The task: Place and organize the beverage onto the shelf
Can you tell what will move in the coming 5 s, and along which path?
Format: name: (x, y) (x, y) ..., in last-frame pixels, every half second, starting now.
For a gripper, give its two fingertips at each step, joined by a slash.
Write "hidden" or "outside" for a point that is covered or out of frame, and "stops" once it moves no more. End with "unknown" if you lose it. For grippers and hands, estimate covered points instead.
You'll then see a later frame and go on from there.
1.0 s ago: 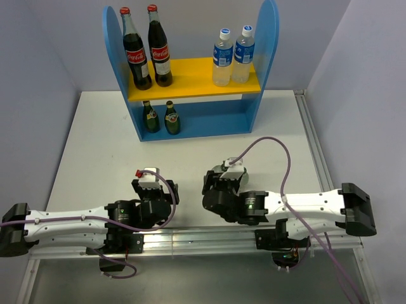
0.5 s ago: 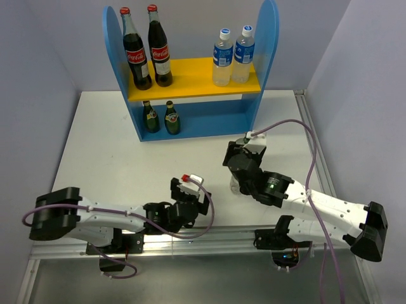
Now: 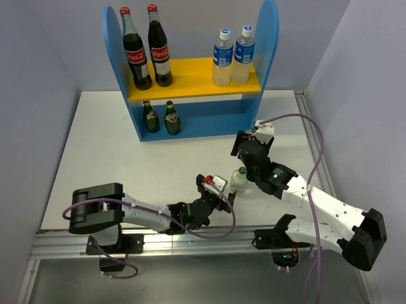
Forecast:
small clear glass bottle: (252, 139) (259, 136) (261, 136) (260, 136) hidden hidden hidden hidden hidden hidden hidden
small clear glass bottle: (239, 181) (239, 181) (237, 178) (228, 173) (204, 170) (192, 173) (188, 174) stops
robot's left gripper: (216, 179)/(236, 191) (232, 172)/(251, 184) (233, 170)/(250, 181) (229, 165)/(243, 172) (199, 163)/(213, 169) (187, 167)/(202, 172) (185, 167)/(200, 172) (184, 168)/(199, 172) stops
robot's right gripper: (238, 140)/(256, 143) (245, 138)/(262, 143) (248, 139)/(264, 144) (244, 140)/(260, 144) (229, 133)/(244, 136) (224, 112)/(238, 117) (225, 114)/(239, 118) (225, 115)/(239, 119) (221, 106)/(235, 110) (220, 108)/(237, 113) (217, 110)/(236, 114)

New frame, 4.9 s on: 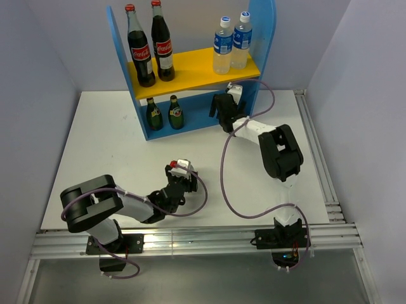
small clear glass bottle: (185, 174) hidden hidden hidden hidden (213, 105) stops
robot's left gripper: (182, 168)/(197, 172) (185, 155)/(201, 159) (203, 125)/(218, 127) (197, 111)/(211, 111) (206, 105)/(219, 104) (203, 103)/(221, 100) (202, 104)/(221, 102) (192, 129)/(213, 127) (157, 149)/(183, 144) (124, 140)/(148, 135) (126, 136)/(152, 133)
robot's right gripper: (217, 110)/(235, 114) (222, 125)/(243, 130) (243, 150)/(263, 157) (247, 155)/(267, 162) (248, 156)/(268, 163) (247, 159)/(267, 165) (246, 160)/(266, 166) (247, 163)/(266, 169) (265, 132)/(284, 132) (278, 133)/(298, 131) (277, 133)/(298, 132)

